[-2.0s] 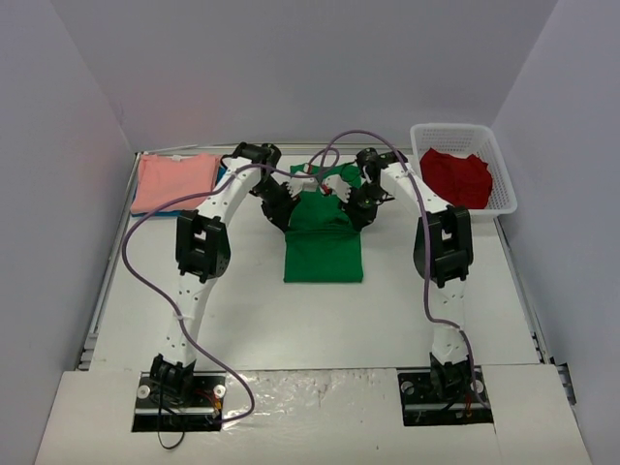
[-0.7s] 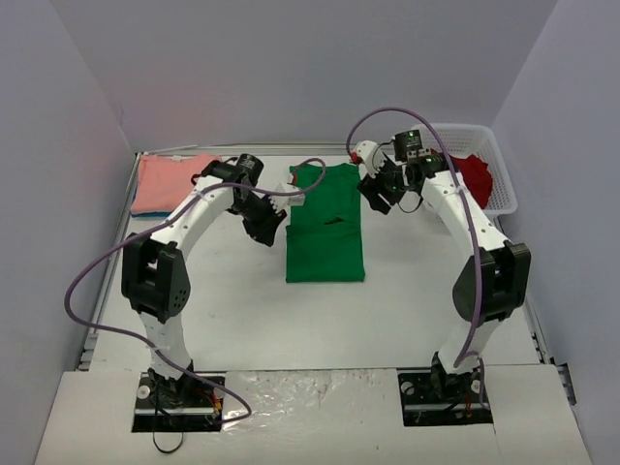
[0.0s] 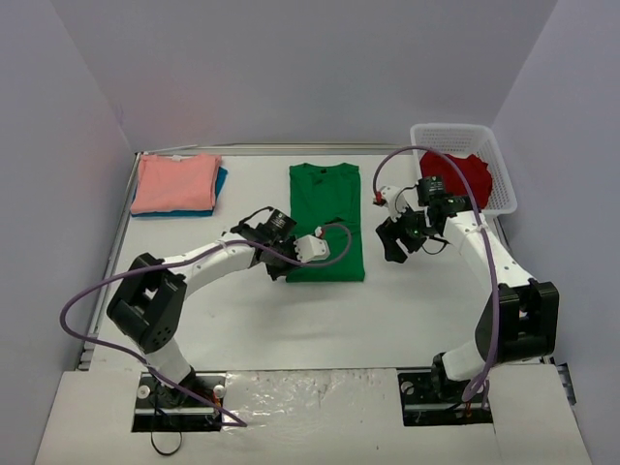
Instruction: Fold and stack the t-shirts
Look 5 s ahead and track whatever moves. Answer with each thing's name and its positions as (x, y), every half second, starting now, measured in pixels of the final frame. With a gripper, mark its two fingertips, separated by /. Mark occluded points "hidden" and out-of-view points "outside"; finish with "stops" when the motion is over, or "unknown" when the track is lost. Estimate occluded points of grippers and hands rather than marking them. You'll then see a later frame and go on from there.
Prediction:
left gripper: (273, 280)/(284, 276) (277, 285)/(288, 280) (280, 287)/(292, 284) (282, 284)/(292, 284) (284, 283)/(292, 286) (284, 284)/(292, 286) (285, 285)/(292, 287) (285, 284)/(291, 285) stops
right gripper: (387, 259)/(402, 262) (388, 260)/(402, 262) (386, 263)/(401, 265) (385, 272)/(403, 278) (384, 281)/(405, 288) (384, 281)/(404, 288) (383, 282)/(403, 288) (376, 283)/(395, 288) (368, 284)/(385, 288) (360, 285)/(375, 287) (354, 285)/(369, 285)

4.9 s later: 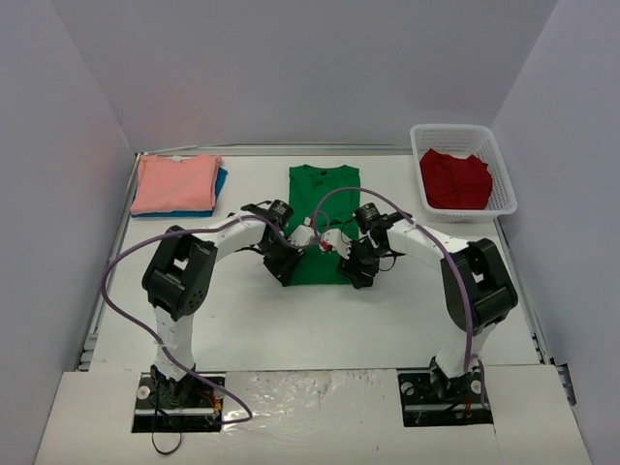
green t-shirt: (325, 225) (323, 225) (323, 226) (331, 236) (334, 242) (335, 244) (335, 246) stops
left gripper: (283, 285)/(288, 285) (280, 284)/(285, 284) (277, 284)/(282, 284) (280, 276)/(285, 277) (280, 280)/(287, 281) (277, 291)/(288, 292) (275, 303)/(288, 304) (275, 309)/(289, 310) (276, 306)/(288, 307) (277, 299)/(286, 302) (272, 289)/(284, 293)
right gripper: (355, 286)/(370, 286) (352, 285)/(366, 284) (351, 277)/(359, 277) (359, 283)/(366, 282) (362, 289)/(368, 288) (361, 295)/(367, 294) (361, 302)/(366, 301) (362, 307)/(367, 306) stops

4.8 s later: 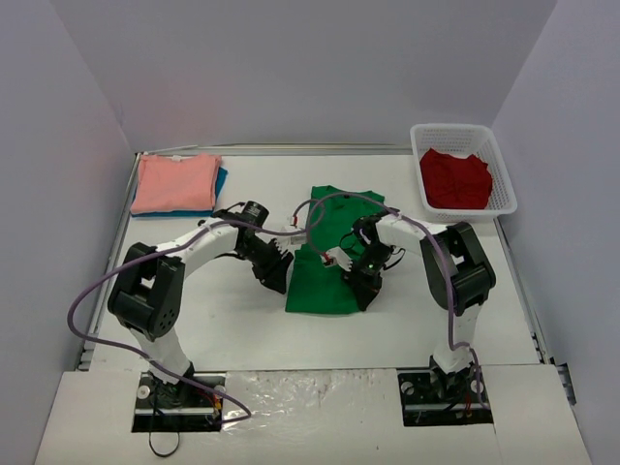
left gripper: (273, 289)/(284, 294) (269, 288)/(283, 291) (265, 295)/(284, 297) (270, 312)/(287, 314) (275, 316)/(289, 317) (278, 315)/(291, 314) (280, 313)/(292, 312) (282, 308)/(290, 307) (284, 307)/(291, 307) (282, 294)/(289, 294) (280, 281)/(286, 281)
right gripper: (361, 309)/(366, 308) (361, 309)/(366, 308) (361, 308)/(366, 307) (361, 308)/(366, 307) (361, 308)/(366, 307) (361, 308)/(366, 307) (361, 308)/(366, 307) (363, 307)/(368, 306) (368, 303)/(373, 303) (368, 286)/(373, 285) (367, 269)/(372, 268)

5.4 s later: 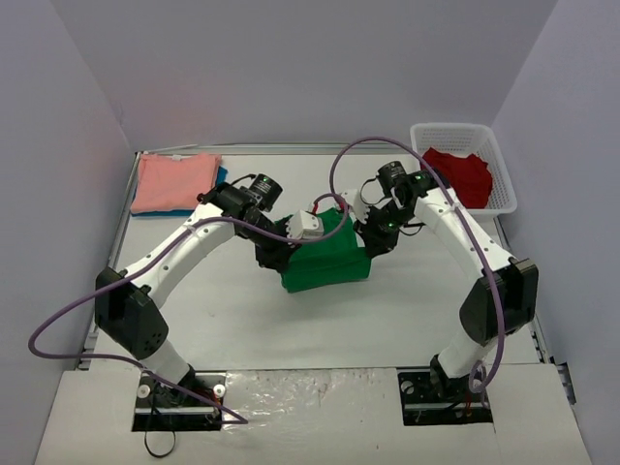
green t-shirt: (325, 251) (322, 246) (318, 242) (316, 235) (313, 233) (311, 232) (311, 232) (311, 232) (311, 232) (310, 230) (308, 225)
left gripper: (279, 271)/(284, 271) (275, 251)/(280, 251) (271, 232)/(276, 231) (270, 221)/(275, 221) (265, 217)/(271, 217) (243, 198)/(253, 192) (204, 205)/(214, 202) (198, 217)/(210, 216) (197, 219)/(209, 217) (206, 221)/(219, 216) (228, 229)/(243, 207)
right gripper: (367, 257)/(372, 256) (360, 235)/(365, 234) (352, 215)/(357, 214) (346, 205)/(351, 204) (338, 200)/(349, 202) (333, 197)/(348, 207) (288, 243)/(322, 255) (272, 269)/(308, 276) (272, 271)/(301, 275) (281, 258)/(293, 259) (276, 243)/(286, 245)

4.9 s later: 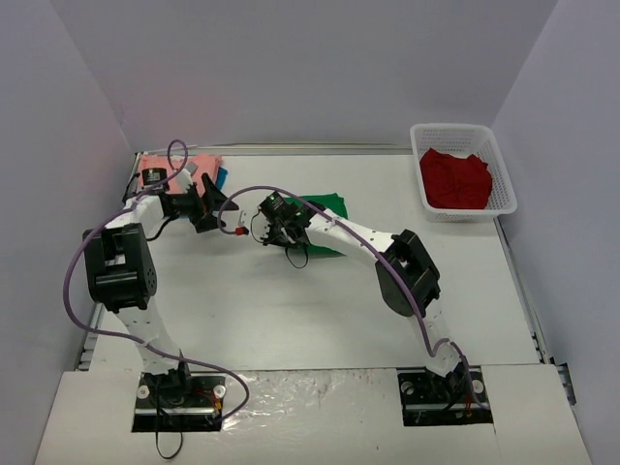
green t-shirt: (308, 226) (307, 225) (307, 225) (306, 225) (307, 225) (296, 216) (262, 200) (230, 188) (229, 186) (230, 177) (223, 166)
left gripper: (224, 225)/(237, 207) (240, 240)/(257, 206) (250, 241)/(267, 208) (259, 238)/(272, 213) (264, 229)/(273, 217) (268, 219)/(273, 215) (243, 198)/(248, 196) (216, 179)/(221, 177) (214, 176)/(218, 174) (212, 170)/(217, 168) (204, 162)/(210, 160)
right gripper: (276, 243)/(286, 245) (276, 244)/(286, 246) (274, 243)/(284, 245) (273, 242)/(282, 243) (282, 266)/(312, 268) (336, 251)/(366, 266) (349, 249)/(375, 271) (343, 256)/(368, 280) stops

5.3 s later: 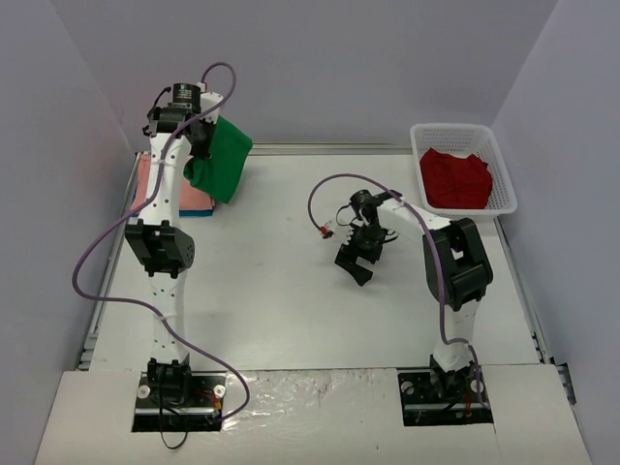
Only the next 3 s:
green t-shirt: (218, 161) (217, 156) (206, 161) (197, 163) (191, 176) stops
left gripper: (200, 158)/(205, 156) (196, 154)/(202, 152) (185, 156)/(191, 154) (178, 159)/(184, 157) (171, 163)/(184, 165) (166, 174)/(183, 177) (174, 205)/(194, 208)
right gripper: (339, 260)/(365, 284) (338, 261)/(365, 284) (337, 261)/(364, 284) (336, 261)/(364, 284) (336, 261)/(364, 284) (336, 261)/(364, 284) (359, 234)/(380, 261)

